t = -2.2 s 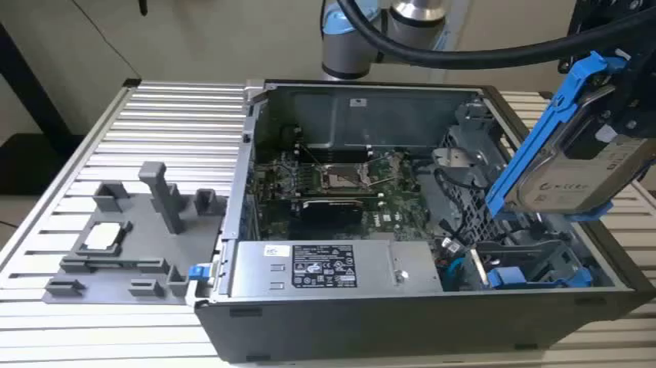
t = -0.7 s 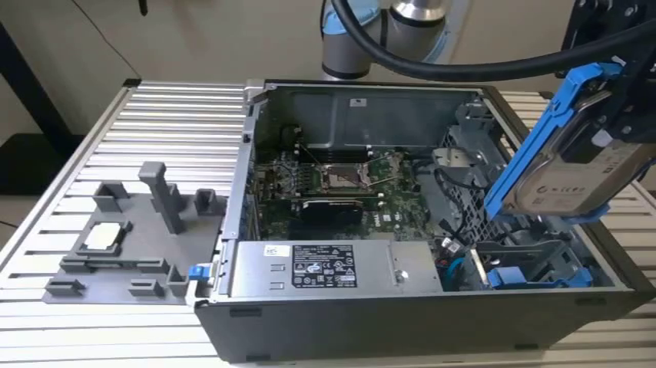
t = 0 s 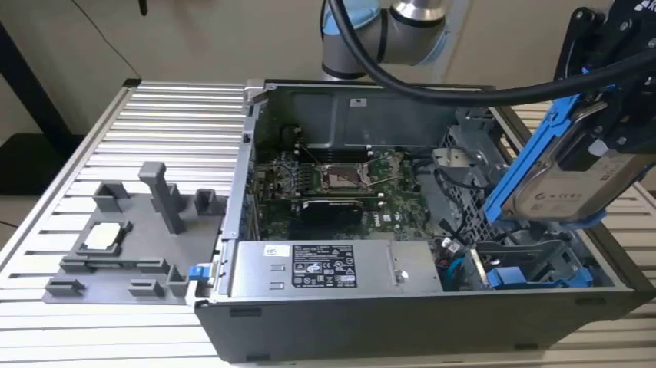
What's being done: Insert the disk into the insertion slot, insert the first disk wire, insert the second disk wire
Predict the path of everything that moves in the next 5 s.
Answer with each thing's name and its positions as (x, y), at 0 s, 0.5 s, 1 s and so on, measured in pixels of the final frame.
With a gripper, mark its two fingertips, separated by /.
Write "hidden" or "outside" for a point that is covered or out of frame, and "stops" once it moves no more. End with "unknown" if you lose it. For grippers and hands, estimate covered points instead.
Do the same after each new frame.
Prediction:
hard disk in blue caddy: (585, 152) (581, 160) (577, 167) (573, 174) (569, 182) (565, 189) (563, 195) (561, 201) (559, 206) (559, 209) (556, 214)
gripper: (555, 148)/(571, 166) (553, 154)/(568, 173) (550, 161)/(565, 179) (548, 166)/(562, 184) (544, 172)/(557, 190) (541, 179)/(554, 197) (541, 185)/(555, 203) (543, 191)/(556, 209) (544, 196)/(558, 214) (543, 199)/(556, 216) (539, 202)/(552, 220)

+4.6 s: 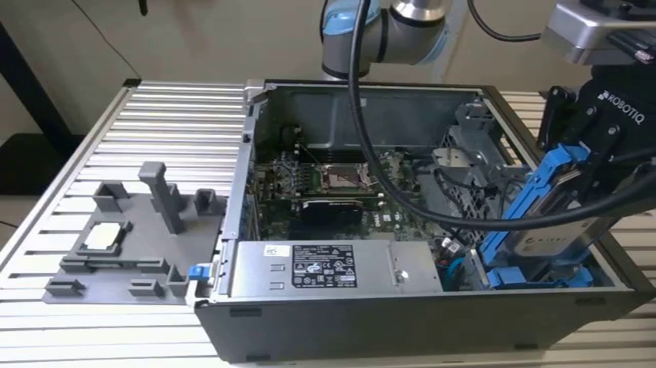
hard disk in blue caddy: (559, 210) (555, 215) (552, 220) (548, 227) (544, 233) (540, 238) (538, 241) (536, 246) (532, 251) (528, 257) (525, 262)
gripper: (542, 199)/(555, 217) (538, 203)/(551, 221) (534, 208)/(546, 225) (529, 213)/(542, 231) (525, 218)/(537, 236) (521, 223)/(533, 241) (519, 227)/(530, 244) (517, 229)/(528, 246) (517, 229)/(528, 246) (515, 225)/(530, 249) (513, 220)/(533, 253)

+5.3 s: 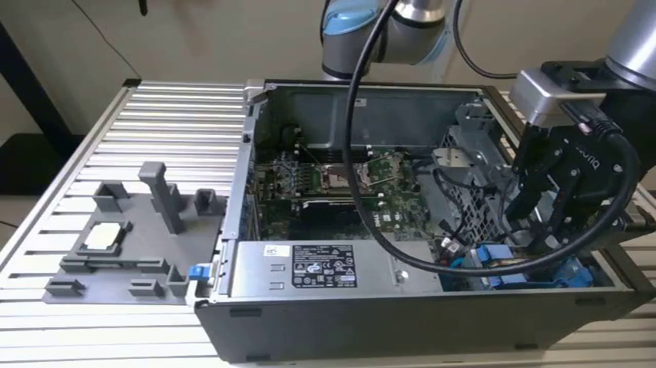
gripper: (515, 216)/(536, 249) (525, 204)/(548, 237) (526, 202)/(549, 235) (525, 192)/(546, 226) (534, 188)/(554, 221) (550, 187)/(572, 220) (564, 186)/(586, 219) (575, 185)/(598, 218) (579, 184)/(602, 217) (576, 183)/(599, 216) (571, 182)/(593, 214)

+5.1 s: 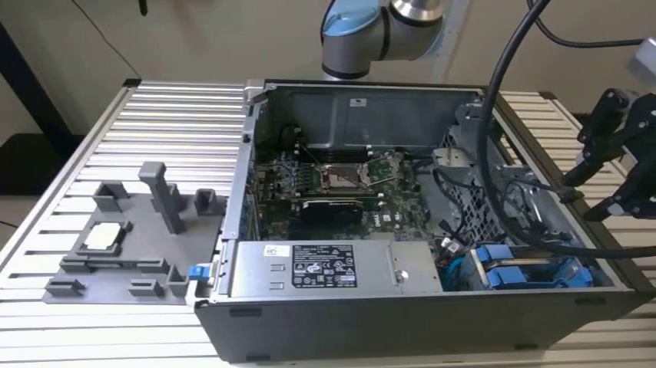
gripper: (570, 182)/(591, 214) (569, 182)/(591, 214) (570, 183)/(590, 214) (571, 186)/(587, 211) (571, 186)/(587, 211) (569, 186)/(585, 211) (567, 185)/(582, 209) (569, 184)/(585, 209) (569, 184)/(585, 209) (571, 188)/(583, 206) (574, 193)/(578, 200)

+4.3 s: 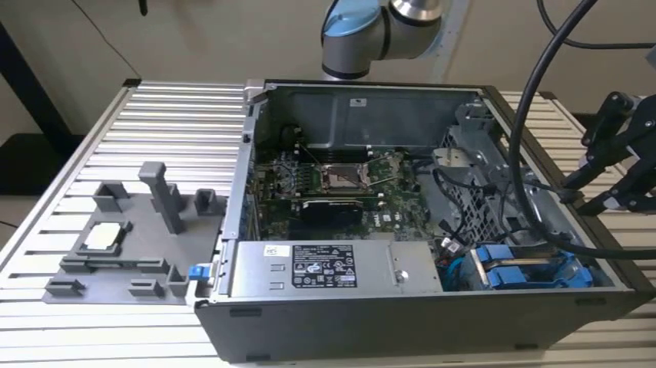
black disk wire with connector: (529, 191) (528, 192) (526, 193) (525, 194) (523, 195) (522, 196) (520, 197) (518, 199) (516, 200) stops
gripper: (569, 185)/(585, 209) (573, 192)/(579, 202) (574, 193)/(578, 200) (574, 194)/(578, 201) (558, 197)/(562, 204) (548, 202)/(552, 208) (552, 208)/(557, 215) (560, 210)/(565, 217) (559, 212)/(564, 219) (551, 215)/(555, 222) (547, 217)/(552, 224)

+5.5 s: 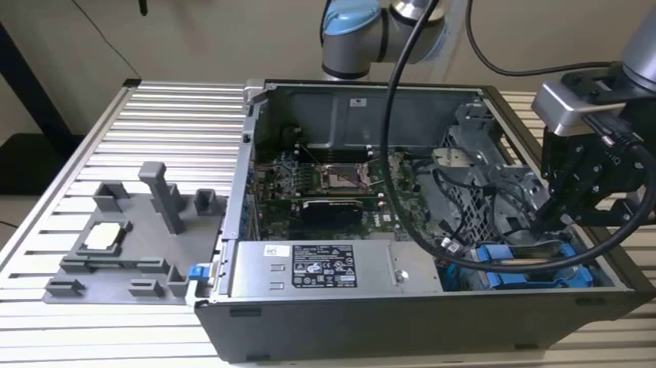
gripper: (547, 217)/(552, 224) (546, 220)/(551, 227) (545, 224)/(549, 230) (547, 230)/(552, 237) (547, 234)/(552, 241) stops

